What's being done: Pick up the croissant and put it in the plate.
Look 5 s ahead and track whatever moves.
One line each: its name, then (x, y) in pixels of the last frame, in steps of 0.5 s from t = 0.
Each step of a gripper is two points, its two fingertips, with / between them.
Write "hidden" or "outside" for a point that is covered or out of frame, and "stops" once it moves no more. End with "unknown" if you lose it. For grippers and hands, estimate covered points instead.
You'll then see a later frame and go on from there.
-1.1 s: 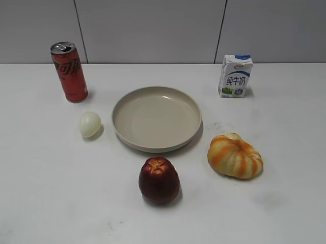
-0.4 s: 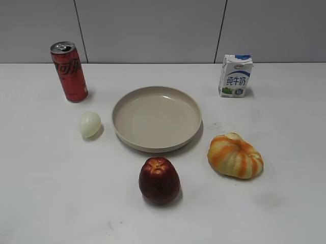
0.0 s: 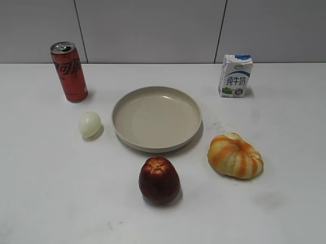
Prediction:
orange striped croissant: (235, 156) (235, 156) (235, 156) (235, 157) (217, 145) (188, 125) (165, 113) (164, 117) stops
robot's right gripper: outside outside (228, 132)/(254, 121) (217, 169)/(234, 161) (208, 114)/(216, 111) (156, 99)/(164, 96) (143, 119)/(165, 110) (151, 78)/(176, 70) (251, 86)/(282, 82) outside outside

